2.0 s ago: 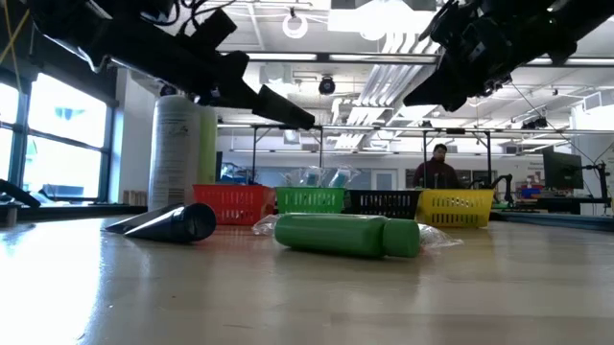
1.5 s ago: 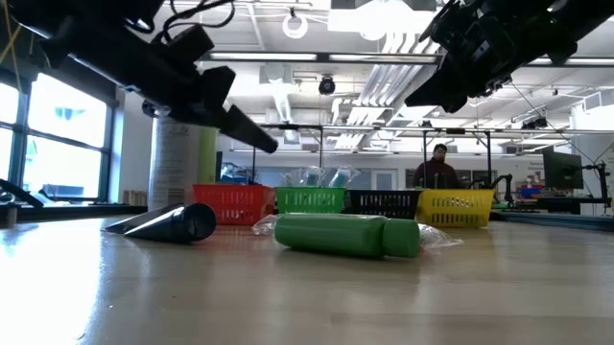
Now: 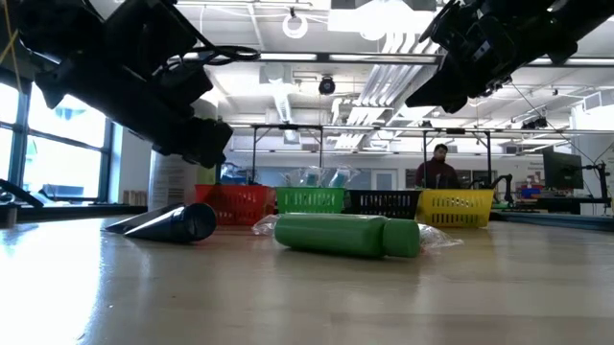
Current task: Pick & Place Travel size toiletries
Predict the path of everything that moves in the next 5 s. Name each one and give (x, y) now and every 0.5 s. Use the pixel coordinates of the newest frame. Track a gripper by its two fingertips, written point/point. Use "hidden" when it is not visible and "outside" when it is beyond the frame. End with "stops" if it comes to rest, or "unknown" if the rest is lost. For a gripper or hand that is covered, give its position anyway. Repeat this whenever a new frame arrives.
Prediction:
robot's left gripper: (214, 153)/(224, 157) (246, 132)/(249, 133) (282, 105)/(283, 105) (294, 102)/(294, 102) (300, 102)/(300, 102) (300, 104)/(300, 104) (264, 90)/(264, 89) (219, 92)/(218, 91) (209, 84)/(208, 84) (194, 91)/(193, 91) (179, 90)/(179, 90)
robot's right gripper: (407, 102)/(407, 102) (409, 105)/(408, 105) (408, 105)/(408, 105) (408, 105)/(408, 105) (409, 105)/(409, 106) (407, 104)/(407, 105) (406, 101)/(406, 101) (404, 98)/(404, 99) (402, 88)/(402, 88) (403, 82)/(403, 82) (400, 79)/(400, 79)

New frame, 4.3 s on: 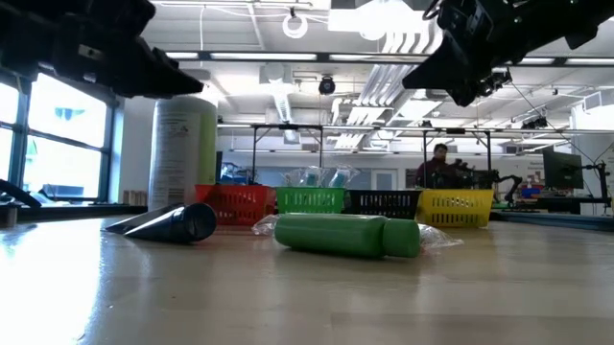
red toothbrush in clear wrapper: (356, 233) (356, 233) (356, 233) (356, 233) (356, 233) (356, 233) (356, 233) (356, 233) (356, 233) (366, 234) (368, 233)
robot's left gripper: (202, 87)/(202, 87) (185, 89)/(185, 89) (167, 87)/(167, 87) (157, 80)/(157, 79) stops
robot's right gripper: (404, 83)/(404, 83) (403, 82)/(403, 82) (391, 71)/(391, 71) (359, 70)/(359, 70) (334, 95)/(334, 95) (323, 102)/(323, 102) (290, 60)/(291, 61) (276, 113)/(288, 131) (283, 194)/(302, 205) (298, 228)/(315, 232) (317, 236)/(336, 235)

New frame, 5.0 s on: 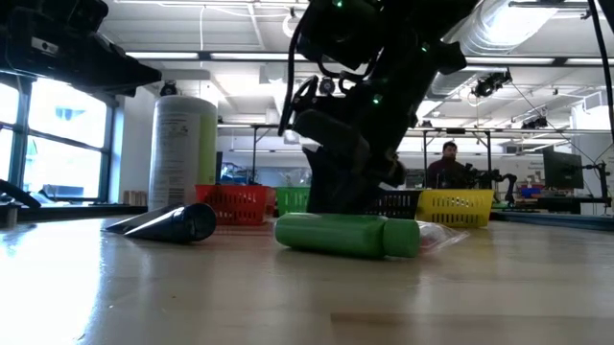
red toothbrush in clear wrapper: (368, 233) (371, 220) (374, 207) (369, 182) (338, 122) (325, 109) (319, 111) (314, 134) (321, 174) (324, 178) (325, 180)
robot's right gripper: (317, 236)/(336, 235) (324, 237)/(339, 236) (330, 235)/(334, 235) (315, 175)/(316, 175) (302, 106)/(303, 107) (296, 88)/(297, 89) (297, 105)/(298, 106) (292, 127)/(294, 127) (301, 164)/(303, 164) (293, 160)/(307, 164) (317, 164)/(325, 165)

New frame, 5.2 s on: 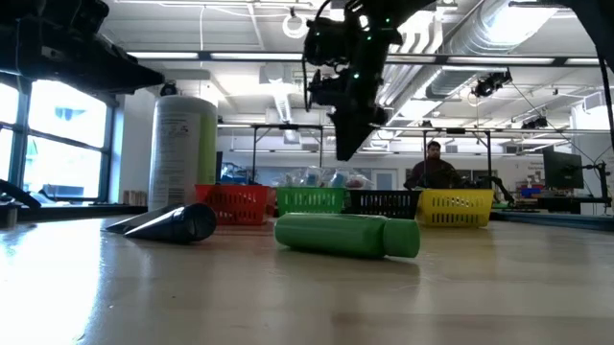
red toothbrush in clear wrapper: (325, 180) (325, 180) (325, 180) (326, 180) (326, 180) (325, 181) (325, 172) (327, 148) (321, 146) (320, 158) (333, 175)
robot's right gripper: (340, 158)/(345, 159) (364, 155)/(365, 156) (365, 171)/(366, 173) (365, 171)/(365, 174) (358, 178)/(359, 179) (363, 185)/(363, 185) (369, 184)/(369, 183) (362, 136)/(365, 138) (356, 132)/(356, 132) (351, 137)/(351, 137) (314, 114)/(325, 126)

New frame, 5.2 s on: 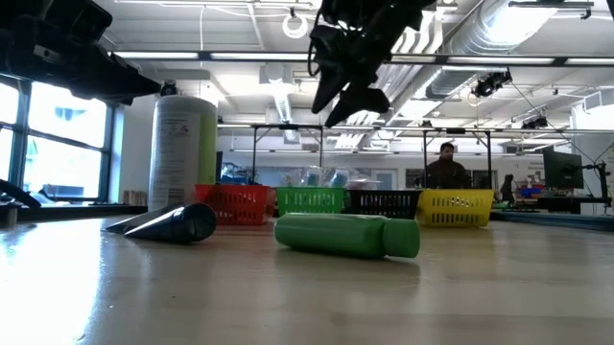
robot's right gripper: (315, 111)/(327, 124) (370, 164)/(370, 164) (372, 195)/(372, 195) (359, 179)/(359, 179) (325, 153)/(325, 153) (318, 124)/(318, 124) (337, 80)/(337, 80) (338, 70)/(338, 70) (335, 66)/(335, 66) (340, 47)/(340, 47) outside

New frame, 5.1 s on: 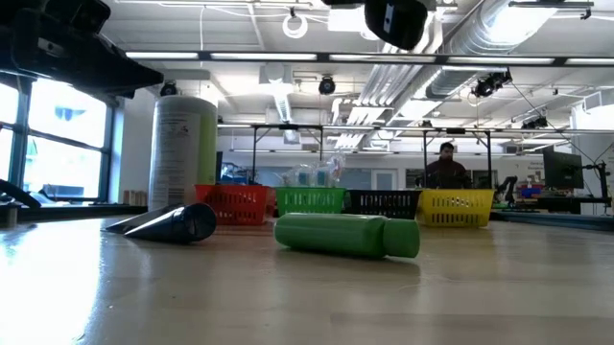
robot's right gripper: outside (327, 86)/(327, 86) (351, 111)/(352, 112) (347, 109)/(361, 134) (335, 114)/(350, 145) (328, 187)/(343, 203) (320, 216)/(333, 222) (315, 243)/(331, 244) (322, 246)/(333, 247) (324, 247)/(332, 248) (328, 248)/(335, 249)

